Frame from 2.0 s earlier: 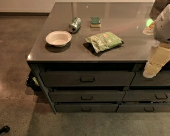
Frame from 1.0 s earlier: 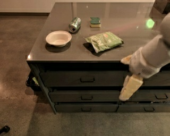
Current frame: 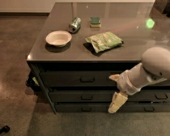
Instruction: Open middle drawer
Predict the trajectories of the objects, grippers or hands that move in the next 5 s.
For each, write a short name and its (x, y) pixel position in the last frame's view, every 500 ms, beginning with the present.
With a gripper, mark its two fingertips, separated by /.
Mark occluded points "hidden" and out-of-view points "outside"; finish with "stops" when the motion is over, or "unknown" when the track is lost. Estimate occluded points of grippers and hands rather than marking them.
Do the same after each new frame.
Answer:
robot gripper: (109, 77)/(110, 112) (102, 85)/(104, 117) (99, 90)/(100, 121) (97, 95)/(99, 123) (95, 99)/(97, 125) (100, 96)/(100, 123) (106, 91)/(104, 118) (103, 91)/(102, 117) (101, 90)/(100, 116) (99, 89)/(98, 114) (99, 88)/(97, 113)

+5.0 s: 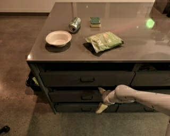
robot gripper: (99, 88)/(97, 113) (98, 88)/(98, 112) (98, 88)/(98, 112) (97, 91)/(99, 115) (95, 93)/(100, 118) (93, 91)/(97, 117) (92, 87)/(94, 114) (93, 88)/(95, 114) (94, 89)/(96, 115) (93, 90)/(95, 115) (90, 90)/(93, 115)

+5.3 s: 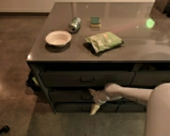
robot gripper: (88, 89)/(91, 114) (90, 96)/(93, 122) (90, 98)/(93, 125) (93, 94)/(96, 120) (96, 92)/(99, 118) (98, 91)/(100, 117) (97, 91)/(100, 116) (96, 90)/(99, 114) (96, 89)/(98, 114) (96, 88)/(98, 111) (96, 88)/(98, 111)

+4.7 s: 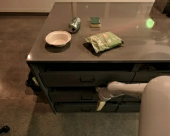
robot gripper: (96, 88)/(98, 110) (96, 88)/(99, 111) (96, 88)/(99, 112) (96, 89)/(99, 113) (96, 89)/(100, 114) stops

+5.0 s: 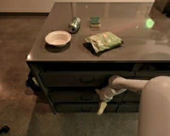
robot gripper: (95, 90)/(99, 114) (95, 97)/(100, 122) (96, 98)/(100, 124) (98, 96)/(101, 122) (100, 93)/(103, 119) (100, 92)/(103, 118) (100, 90)/(103, 116) (100, 90)/(102, 116) (99, 90)/(102, 115) (99, 90)/(102, 117) (99, 91)/(102, 118)

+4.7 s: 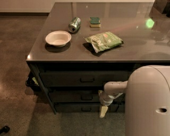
dark gray drawer: (87, 96) (87, 97) (87, 97) (87, 98) (87, 98) (87, 99) (87, 99) (87, 101) (87, 103) stops
robot gripper: (99, 91)/(102, 117) (99, 91)/(102, 118) (99, 92)/(102, 119) (99, 93)/(102, 119) (99, 93)/(102, 121) (99, 95)/(102, 121) (100, 96)/(102, 123) (100, 98)/(102, 125) (101, 102)/(102, 129) (101, 103)/(102, 130) (101, 105)/(103, 134)

